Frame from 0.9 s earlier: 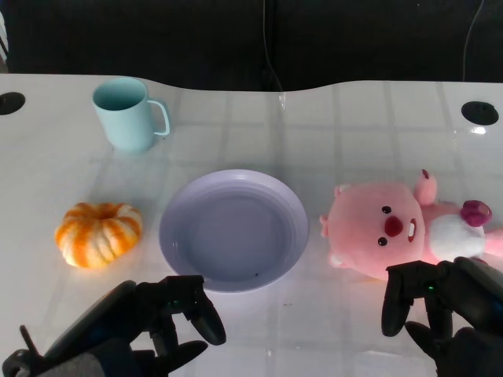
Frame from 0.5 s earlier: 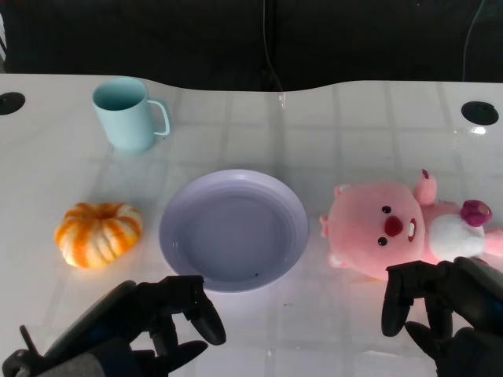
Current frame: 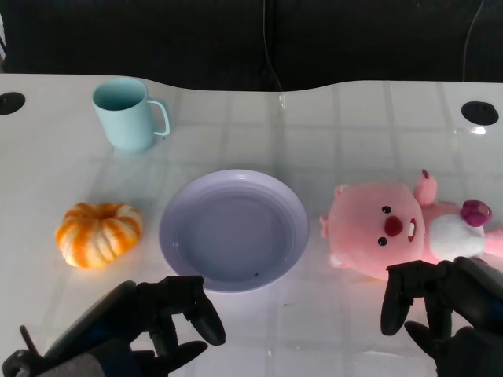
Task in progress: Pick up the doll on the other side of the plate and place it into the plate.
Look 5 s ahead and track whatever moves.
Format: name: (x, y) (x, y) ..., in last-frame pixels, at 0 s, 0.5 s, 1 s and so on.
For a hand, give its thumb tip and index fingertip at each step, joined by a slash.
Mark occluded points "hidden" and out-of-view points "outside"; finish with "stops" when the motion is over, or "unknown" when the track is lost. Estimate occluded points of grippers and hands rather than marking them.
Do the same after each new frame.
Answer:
pink plush doll: (409, 232) (409, 232) (409, 232) (409, 229) (411, 221) (411, 211) (410, 210) (405, 222) (378, 222) (339, 210) (291, 193)
left robot hand: (206, 345)/(220, 342) (207, 350)/(221, 346) (208, 354)/(222, 351) (210, 360)/(224, 357) (211, 366)/(227, 365) (214, 374)/(231, 374) stops
right robot hand: (406, 323)/(388, 333) (416, 307)/(402, 278) (427, 291)/(415, 224) (435, 277)/(425, 193) (437, 265)/(431, 200) (434, 251)/(429, 193) (436, 244)/(427, 192) (434, 249)/(424, 202) (411, 243)/(398, 198) (375, 230)/(357, 182) (331, 210)/(310, 162)

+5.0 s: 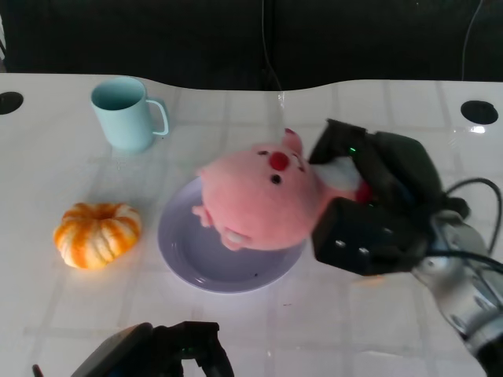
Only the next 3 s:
pink plush doll: (291, 193) (238, 178) (226, 190) (236, 204) stops
left robot hand: (214, 375)/(231, 375) (218, 375)/(235, 375) (219, 375)/(237, 375) (216, 374)/(235, 375) (221, 371)/(238, 371) (219, 364)/(236, 362) (211, 356)/(227, 353)
right robot hand: (331, 210)/(310, 162) (272, 185)/(258, 147) (259, 196)/(238, 141) (286, 233)/(262, 167) (333, 246)/(306, 164) (365, 273)/(337, 218) (387, 300)/(359, 289)

